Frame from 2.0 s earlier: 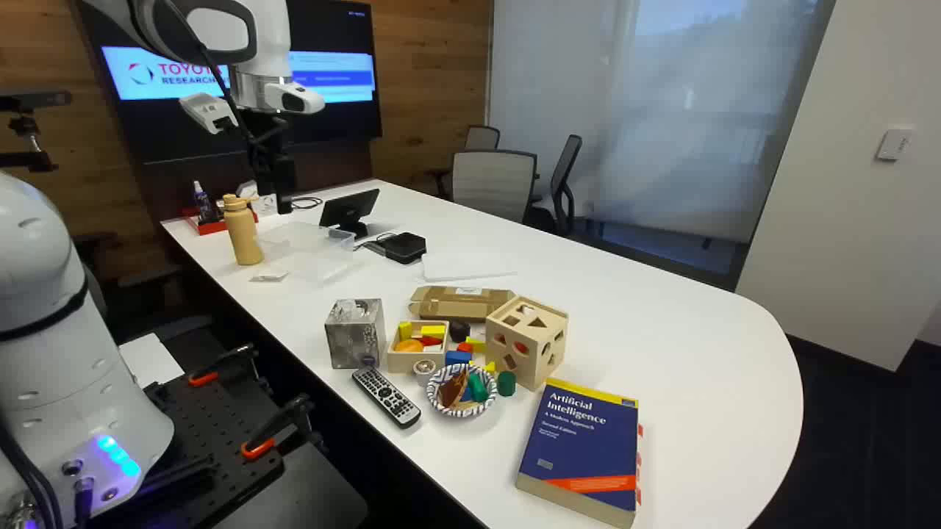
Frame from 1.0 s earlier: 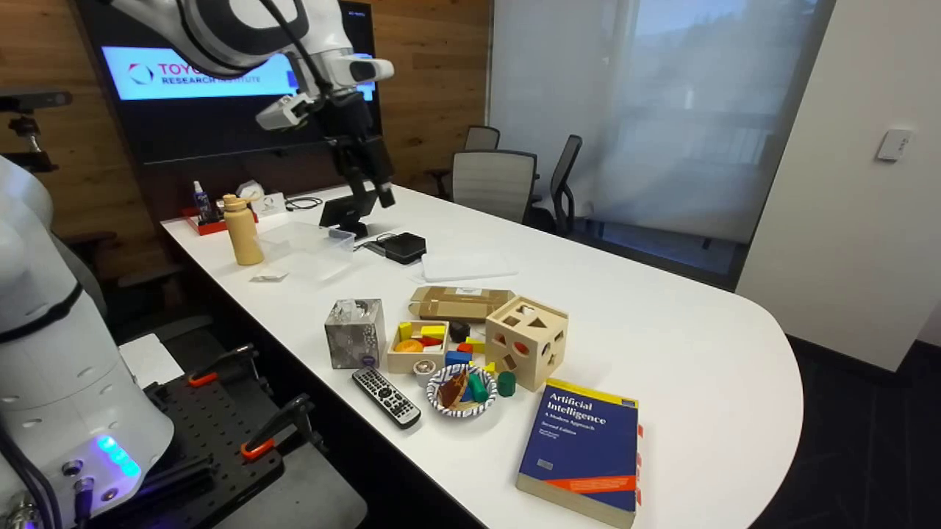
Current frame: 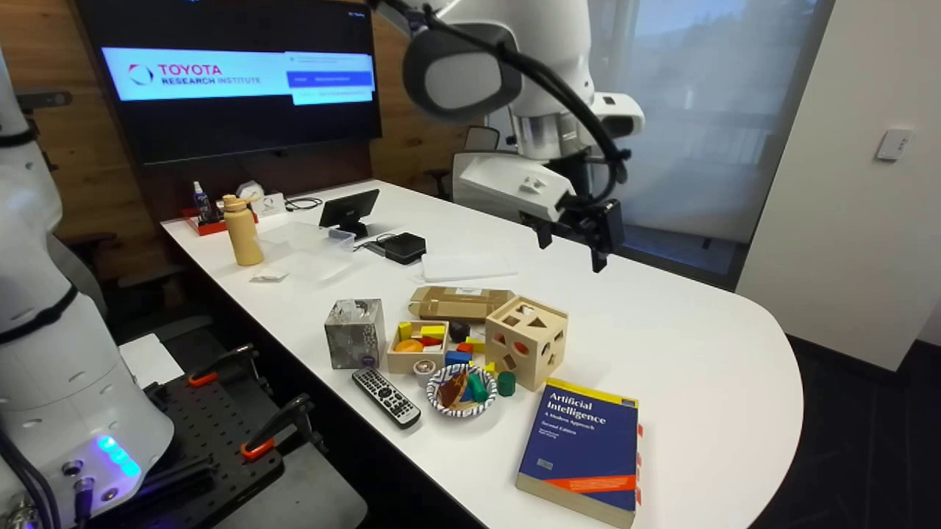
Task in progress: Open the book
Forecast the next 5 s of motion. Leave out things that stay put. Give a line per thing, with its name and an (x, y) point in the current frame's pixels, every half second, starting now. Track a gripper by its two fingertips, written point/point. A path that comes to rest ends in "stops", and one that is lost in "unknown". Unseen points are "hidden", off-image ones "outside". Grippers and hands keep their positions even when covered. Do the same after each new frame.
gripper: (600, 266)/(549, 246) (662, 356)/(608, 320) (682, 456)/(631, 405) (662, 494)/(618, 441) (650, 496)/(611, 444) (635, 488)/(598, 438) (631, 481)/(596, 432) (652, 497)/(612, 447) (638, 499)/(600, 450) (633, 494)/(596, 445) (618, 472)/(584, 424)

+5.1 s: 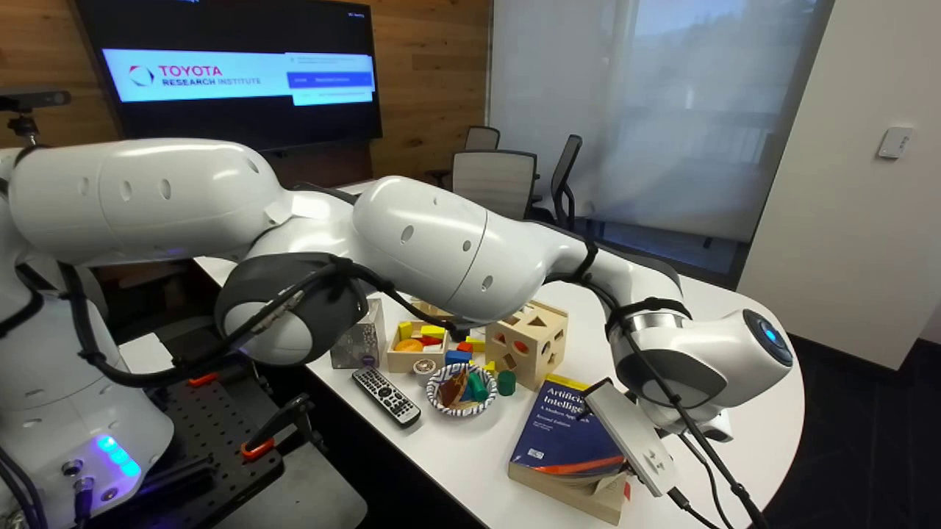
blue paperback textbook: (572, 444) (573, 442) (576, 441) (579, 440) (584, 431) (583, 426) (590, 422) (592, 420) (591, 420) (587, 422) (576, 426)
gripper: (616, 469)/(582, 422) (608, 458)/(575, 413) (602, 427)/(582, 403) (597, 393)/(594, 389) (591, 365)/(587, 362) (585, 355)/(581, 352) (585, 343)/(581, 341) (585, 343)/(580, 342) (577, 346)/(573, 344) (557, 349)/(553, 347) (530, 352)/(526, 349)

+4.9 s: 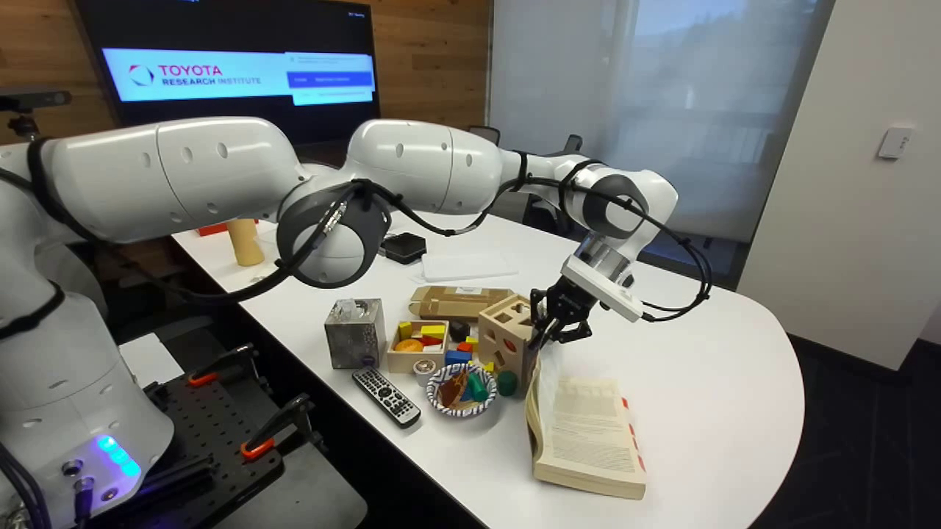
blue paperback textbook: (581, 425) (561, 430) (560, 431) (557, 432) (555, 432) (553, 431) (550, 428) (540, 425) (529, 422) stops
gripper: (536, 351)/(532, 348) (521, 355)/(518, 352) (525, 357)/(521, 354) (524, 358)/(520, 355) (519, 361)/(497, 343) (517, 359)/(484, 327) (508, 352)/(476, 320) (498, 350)/(467, 319) (482, 343)/(455, 311) (472, 338)/(447, 308) (464, 330)/(438, 302)

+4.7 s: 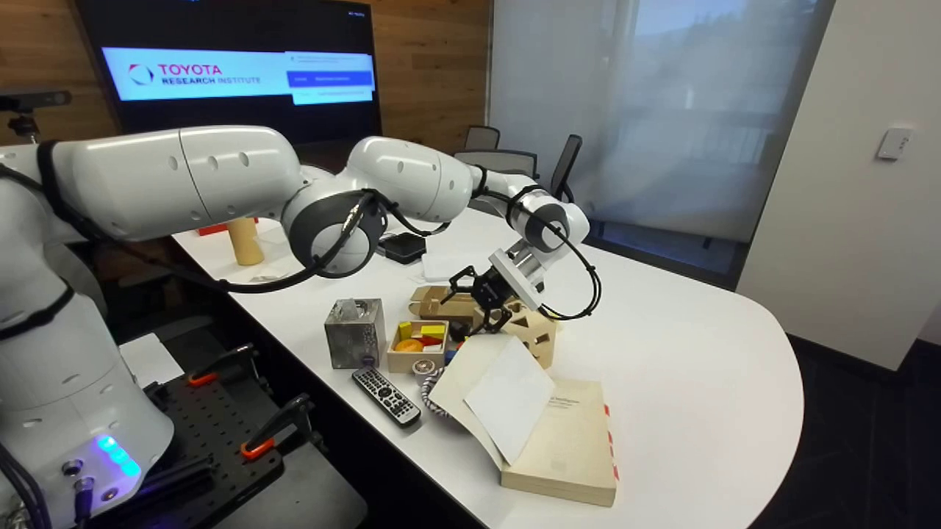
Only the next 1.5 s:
gripper: (469, 336)/(443, 306) (463, 323)/(437, 297) (481, 291)/(455, 272) (501, 261)/(476, 246)

